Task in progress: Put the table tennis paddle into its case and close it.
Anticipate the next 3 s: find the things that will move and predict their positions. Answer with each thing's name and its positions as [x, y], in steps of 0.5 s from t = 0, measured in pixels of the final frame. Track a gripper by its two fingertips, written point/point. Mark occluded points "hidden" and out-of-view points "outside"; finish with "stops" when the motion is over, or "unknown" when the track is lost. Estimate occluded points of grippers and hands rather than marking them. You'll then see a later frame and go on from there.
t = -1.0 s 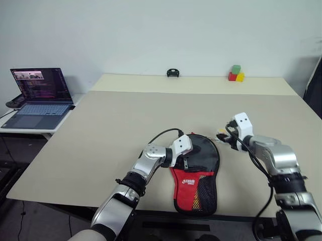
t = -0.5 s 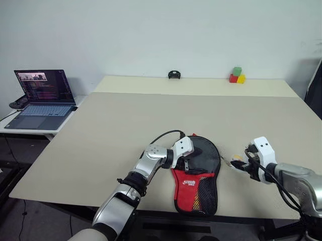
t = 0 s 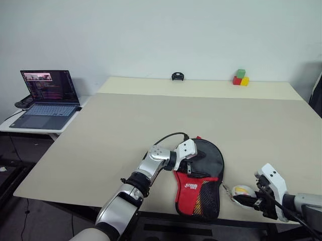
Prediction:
white and yellow plush zipper charm: [244, 196] [242, 220] [233, 238] hidden [204, 235] [207, 238] [210, 235]
left gripper: [205, 155]/[210, 175] [208, 157]/[213, 178] [208, 157]/[213, 178] [208, 157]/[213, 178] [208, 157]/[213, 179] [205, 156]/[210, 177] [185, 142]/[193, 162]
right gripper: [235, 195]/[233, 197] [232, 218]/[230, 221] [226, 240]/[224, 240] [220, 232]/[219, 240] [221, 199]/[217, 217] [232, 153]/[223, 167] [236, 136]/[227, 147]

